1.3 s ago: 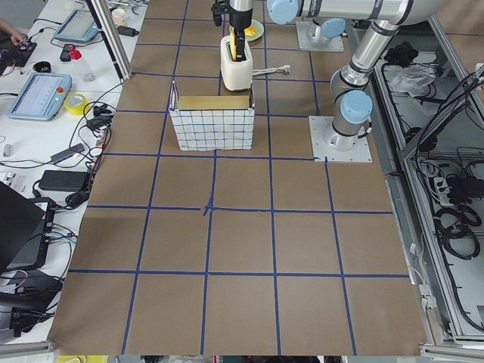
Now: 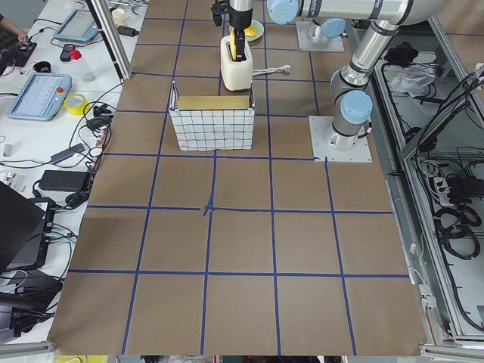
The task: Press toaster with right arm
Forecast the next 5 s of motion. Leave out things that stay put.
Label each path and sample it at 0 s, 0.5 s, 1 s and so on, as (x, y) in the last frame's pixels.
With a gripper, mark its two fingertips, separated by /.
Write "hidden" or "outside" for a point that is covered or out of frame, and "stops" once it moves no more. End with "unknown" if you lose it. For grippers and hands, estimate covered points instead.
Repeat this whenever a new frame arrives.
left gripper: (237, 20)/(237, 20) (237, 22)/(237, 22) (237, 26)/(237, 26) (237, 32)/(237, 32) (237, 36)/(237, 36) (237, 39)/(237, 39) (237, 42)/(237, 42) (237, 44)/(237, 44) (237, 45)/(237, 45) (237, 37)/(237, 37) (237, 29)/(237, 29)

